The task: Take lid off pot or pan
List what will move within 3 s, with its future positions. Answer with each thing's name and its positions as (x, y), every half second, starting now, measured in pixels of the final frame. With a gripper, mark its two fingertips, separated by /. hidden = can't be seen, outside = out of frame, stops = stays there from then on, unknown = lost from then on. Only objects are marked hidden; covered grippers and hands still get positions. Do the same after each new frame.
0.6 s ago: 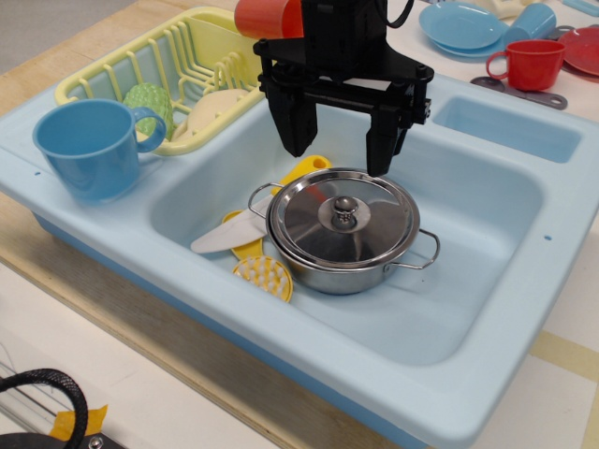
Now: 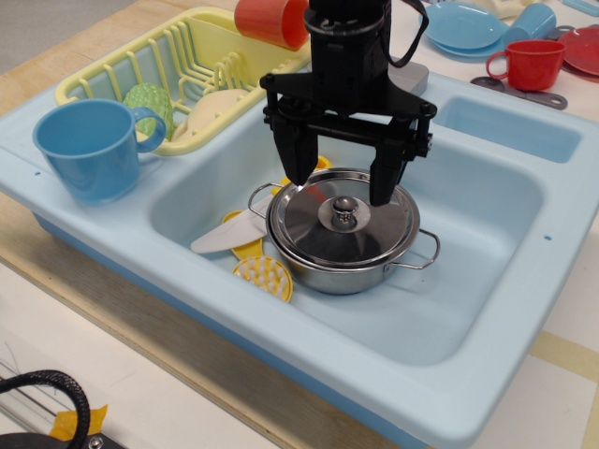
steel pot lid: (344, 217) (347, 218) (353, 215) (373, 186) (431, 129) (462, 128) (480, 127)
black robot gripper: (299, 184)/(379, 205) (309, 209)/(377, 227) (331, 215)/(365, 222) (357, 188)/(384, 193) (410, 125)/(447, 134) (432, 111)/(480, 122) (446, 102)/(500, 115)

